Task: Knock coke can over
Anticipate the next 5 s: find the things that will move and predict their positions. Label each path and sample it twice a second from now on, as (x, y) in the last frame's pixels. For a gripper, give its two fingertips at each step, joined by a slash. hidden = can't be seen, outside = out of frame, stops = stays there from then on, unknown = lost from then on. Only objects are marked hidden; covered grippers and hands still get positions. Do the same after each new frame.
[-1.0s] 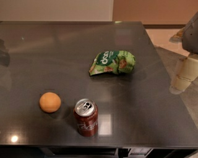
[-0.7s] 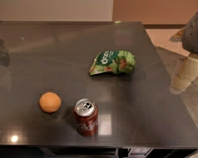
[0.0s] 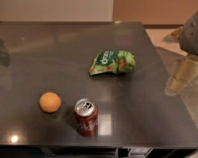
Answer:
red coke can: (86, 118) (86, 118) (86, 118) (86, 118) (86, 118) (86, 118) (86, 118) (86, 118) (86, 118) (92, 111) (97, 104)
robot gripper: (163, 40)/(169, 94) (149, 42)/(155, 94) (136, 45)/(143, 96) (123, 50)/(131, 102) (110, 60)/(118, 116) (99, 70)/(107, 130) (94, 77)/(100, 139) (88, 82)/(92, 146) (81, 89)/(83, 141) (85, 89)/(87, 125) (90, 88)/(90, 109)

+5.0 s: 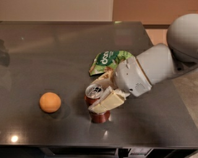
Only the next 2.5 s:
red coke can: (97, 104) (115, 93) (127, 91) (133, 92) (129, 94) (125, 94)
robot gripper: (90, 88)/(90, 109) (105, 78)/(108, 98) (116, 78)/(120, 97) (120, 80)/(125, 100) (116, 82)/(122, 103) (112, 83)/(119, 104)

